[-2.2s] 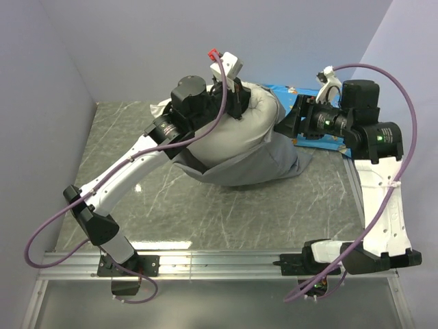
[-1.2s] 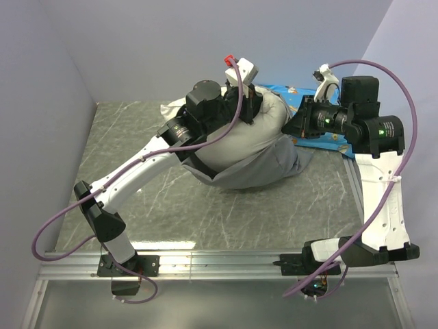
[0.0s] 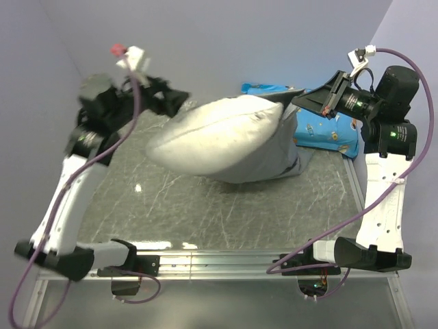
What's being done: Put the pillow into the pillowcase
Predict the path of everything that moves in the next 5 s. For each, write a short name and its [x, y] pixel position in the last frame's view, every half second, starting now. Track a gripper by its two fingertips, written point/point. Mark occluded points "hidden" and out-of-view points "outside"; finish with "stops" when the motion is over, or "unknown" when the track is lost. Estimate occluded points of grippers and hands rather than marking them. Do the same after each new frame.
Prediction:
white pillow: [221, 138] [229, 154] [236, 169] [235, 170] [237, 171] [230, 175] [231, 181] [230, 172] [219, 149] [209, 126] [206, 136]
grey pillowcase: [248, 145] [251, 149] [255, 152] [255, 153] [255, 153] [254, 159] [253, 162] [248, 156] [229, 141] [211, 126] [190, 135]
robot's left gripper: [171, 83]/[191, 94] [149, 143]/[166, 149] [186, 114]/[203, 131] [196, 106]/[212, 130] [213, 116]/[228, 141] [191, 139]/[207, 158] [185, 172]/[197, 187] [173, 130]/[173, 130] [130, 75]/[130, 75] [103, 51]/[103, 51] [83, 58]/[83, 58]
robot's right gripper: [293, 99]/[293, 99] [294, 96]/[294, 96] [289, 115]/[289, 115] [288, 116]/[288, 116] [288, 116]/[288, 116] [289, 113]/[289, 113] [289, 112]/[289, 112] [297, 93]/[297, 93] [300, 98]/[300, 98] [318, 73]/[318, 73] [357, 46]/[357, 46]

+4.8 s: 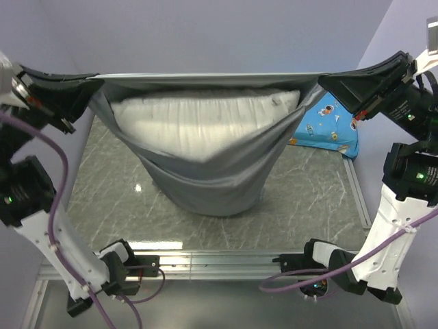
grey pillowcase: [207, 137] [172, 132] [136, 127] [160, 146] [195, 170] [207, 173] [210, 157] [215, 142] [213, 140] [206, 142] [196, 147]
robot's left gripper: [98, 72]/[98, 72] [94, 58]/[94, 58] [45, 16]/[45, 16] [172, 51]/[172, 51] [268, 182]/[268, 182] [211, 134]/[211, 134] [258, 103]/[258, 103] [226, 94]/[241, 106] [137, 96]/[156, 102] [142, 108]/[159, 116] [195, 131]/[207, 147]
robot's right gripper: [323, 70]/[323, 70] [325, 83]/[325, 83] [349, 20]/[349, 20] [285, 74]/[291, 75] [323, 117]/[331, 118] [308, 132]/[316, 133] [315, 120]/[328, 120] [297, 135]/[310, 137] [295, 143]/[306, 146] [265, 168]/[271, 170] [252, 165]/[256, 163]

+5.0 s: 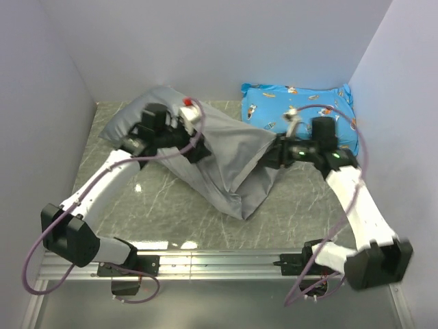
grey pillowcase: [196, 147] [196, 146] [194, 144] [191, 141] [188, 141] [188, 141] [188, 140] [189, 138] [187, 137] [184, 137] [183, 139]
robot's left gripper: [200, 136]/[211, 153] [259, 163]/[265, 189] [252, 147]/[257, 169] [247, 148]/[247, 149] [244, 147]/[244, 147] [244, 146]/[244, 146] [244, 140]/[244, 140] [247, 137]/[247, 137] [247, 132]/[247, 133] [246, 131]/[246, 131] [241, 142]/[241, 142]
robot's right gripper: [257, 162]/[262, 160] [287, 172]/[290, 173] [293, 170]/[297, 173] [277, 163]/[284, 167] [257, 151]/[267, 156] [251, 143]/[265, 149] [265, 140]/[280, 144] [258, 149]/[261, 151] [238, 145]/[251, 151] [242, 152]/[247, 154] [266, 146]/[266, 146]

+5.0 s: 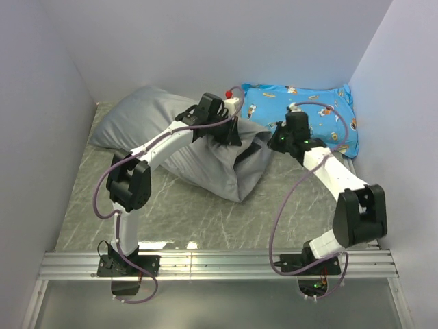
robot's left gripper: [240, 144]/[240, 144] [237, 151]/[237, 151] [238, 148]/[238, 148] [238, 147]/[238, 147] [233, 153]/[233, 153] [235, 162]/[235, 163] [245, 150]/[249, 152] [225, 145]/[234, 157] [230, 172]/[230, 173] [240, 163]/[240, 163] [243, 161]/[243, 161]
robot's right gripper: [269, 144]/[269, 144] [263, 151]/[269, 153] [243, 162]/[254, 167] [238, 155]/[249, 160] [260, 154]/[260, 154] [257, 143]/[257, 143] [253, 153]/[253, 153] [256, 142]/[256, 142] [258, 156]/[258, 156] [254, 171]/[268, 178] [256, 190]/[256, 190]

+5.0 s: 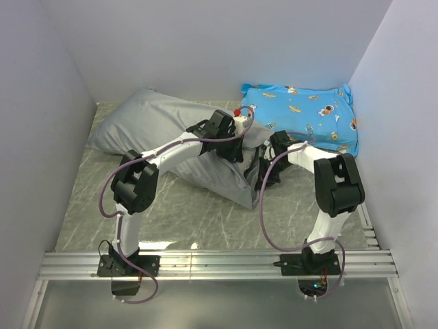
white pillow: [175, 141] hidden hidden [192, 134] hidden hidden hidden hidden hidden hidden hidden
grey pillowcase: [181, 143] [188, 142] [192, 139] [195, 135] [187, 149] [178, 164] [187, 157] [202, 139] [184, 134] [164, 122] [162, 119]
robot's left gripper: [243, 161]/[243, 161] [249, 159]/[249, 159] [231, 139]/[240, 146] [96, 133]/[116, 134] [106, 152]/[116, 154] [75, 134]/[75, 134] [77, 108]/[90, 110] [64, 112]/[90, 112] [80, 132]/[104, 132] [89, 140]/[110, 138] [109, 153]/[130, 156]
robot's right gripper: [256, 189]/[256, 189] [251, 168]/[251, 168] [265, 148]/[265, 148] [274, 139]/[274, 139] [275, 144]/[275, 144] [284, 143]/[284, 143] [284, 131]/[289, 135] [298, 126]/[315, 132] [246, 153]/[260, 155] [220, 114]/[238, 109] [275, 157]/[295, 154]

